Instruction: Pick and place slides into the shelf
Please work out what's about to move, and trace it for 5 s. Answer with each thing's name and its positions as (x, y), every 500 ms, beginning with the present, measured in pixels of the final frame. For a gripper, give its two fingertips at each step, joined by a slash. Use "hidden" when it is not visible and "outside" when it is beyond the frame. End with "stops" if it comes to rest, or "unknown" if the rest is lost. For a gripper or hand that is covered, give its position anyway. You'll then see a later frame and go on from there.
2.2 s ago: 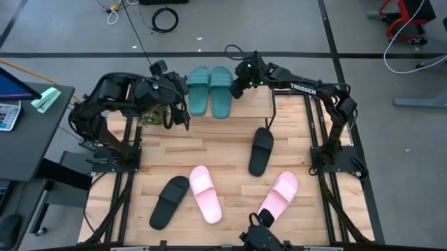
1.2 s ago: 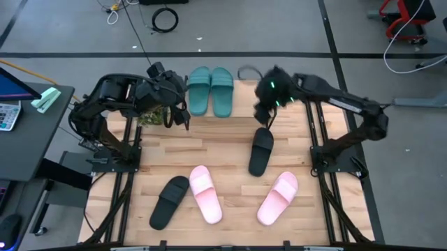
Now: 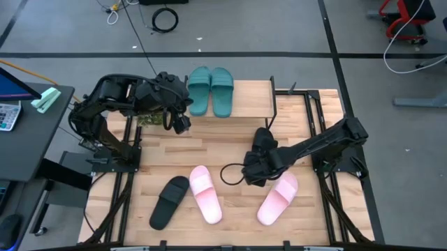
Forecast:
robot's left gripper: (192, 101)/(193, 102) (197, 97)/(198, 98) (195, 163)/(195, 164) (198, 206)/(198, 206) (204, 206)/(204, 207) (210, 192)/(210, 192) (203, 155)/(203, 156) (192, 170)/(192, 170) (194, 171)/(195, 172) (202, 210)/(201, 212) (206, 196)/(205, 197)
robot's right gripper: (256, 162)/(258, 155) (254, 160)/(258, 153) (255, 158)/(258, 151) (255, 158)/(258, 151) (255, 159)/(258, 152) (261, 162)/(262, 154) (263, 161)/(265, 153) (264, 153)/(267, 145) stops

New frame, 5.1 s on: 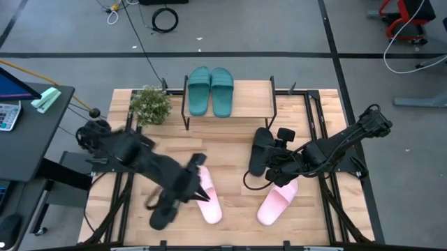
robot's left gripper: (209, 198)/(209, 200) (220, 195)/(219, 197) (205, 186)/(204, 188) (192, 183)/(191, 184) (184, 176)/(184, 177) (186, 175)/(186, 177) (187, 174)/(187, 175) (186, 175)/(185, 177) (173, 179)/(171, 183) (163, 186)/(160, 190) (165, 193)/(162, 197)

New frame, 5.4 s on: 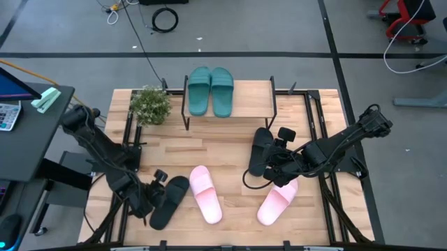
black slide sandal: (169, 202) (169, 202) (169, 202) (170, 202) (172, 199) (175, 192) (179, 186) (181, 181) (188, 167) (190, 131) (201, 116)
robot's left gripper: (166, 195)/(164, 199) (166, 201)/(164, 205) (167, 200)/(164, 204) (170, 197)/(168, 200) (173, 193)/(171, 197) (177, 184)/(176, 188) (180, 178)/(180, 181) (180, 176)/(180, 177) (187, 161)/(187, 162) (188, 127)/(188, 127) (193, 110)/(193, 110)

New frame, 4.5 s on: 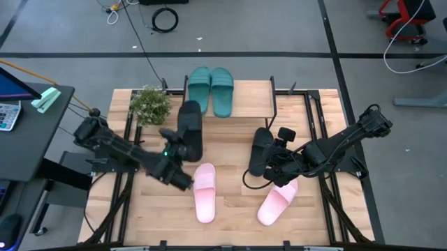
black slide sandal: (190, 131) (201, 116) (230, 114) (241, 108) (249, 94) (246, 89) (243, 89) (240, 90) (238, 89) stops
wooden shelf with black frame: (230, 100) (230, 100) (230, 100) (230, 100) (230, 100) (229, 100) (227, 100) (223, 100) stops
teal slide sandal: (199, 91) (199, 91) (199, 91) (199, 91) (199, 91) (198, 91) (197, 91) (193, 91) stops
teal slide sandal: (222, 92) (222, 92) (222, 92) (222, 92) (222, 92) (221, 92) (219, 92) (215, 92) stops
robot's left gripper: (188, 127)/(188, 127) (193, 110)/(193, 110) (226, 102)/(226, 102) (248, 95)/(248, 95) (253, 84)/(253, 84) (244, 79)/(244, 80) (242, 80)/(242, 81) (236, 81)/(236, 81) (235, 80)/(235, 82) (231, 78)/(232, 80) (230, 75)/(230, 82)
robot's right gripper: (262, 151)/(265, 143) (263, 151)/(265, 143) (261, 152)/(264, 144) (262, 145)/(266, 138) (271, 137)/(275, 130) stops

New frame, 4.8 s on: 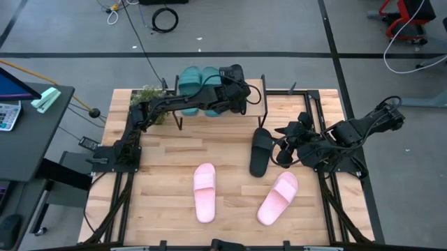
robot's left gripper: (229, 75)/(230, 81) (233, 77)/(233, 85) (236, 85)/(236, 93) (220, 79)/(225, 88) (182, 93)/(187, 102) (179, 93)/(184, 102) (176, 94)/(181, 104) (175, 95)/(180, 104) stops
robot's right gripper: (271, 138)/(275, 130) (271, 138)/(275, 130) (271, 139)/(275, 131) (271, 142)/(274, 135) (270, 129)/(275, 123) (257, 111)/(261, 106) (259, 95)/(265, 91) (252, 100)/(255, 96) (251, 99)/(251, 99) (247, 98)/(247, 98) (244, 99)/(244, 99)

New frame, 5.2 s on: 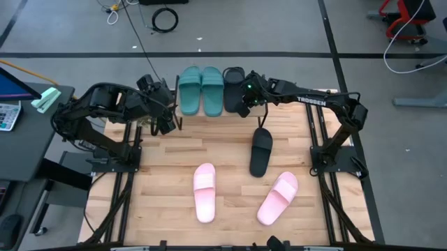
robot's right gripper: (243, 100)/(243, 100) (245, 97)/(245, 97) (249, 86)/(249, 86) (247, 85)/(247, 85) (245, 87)/(245, 87) (239, 86)/(239, 86) (240, 88)/(240, 88) (240, 86)/(240, 86) (250, 146)/(250, 146) (245, 166)/(245, 163) (248, 168)/(248, 158)

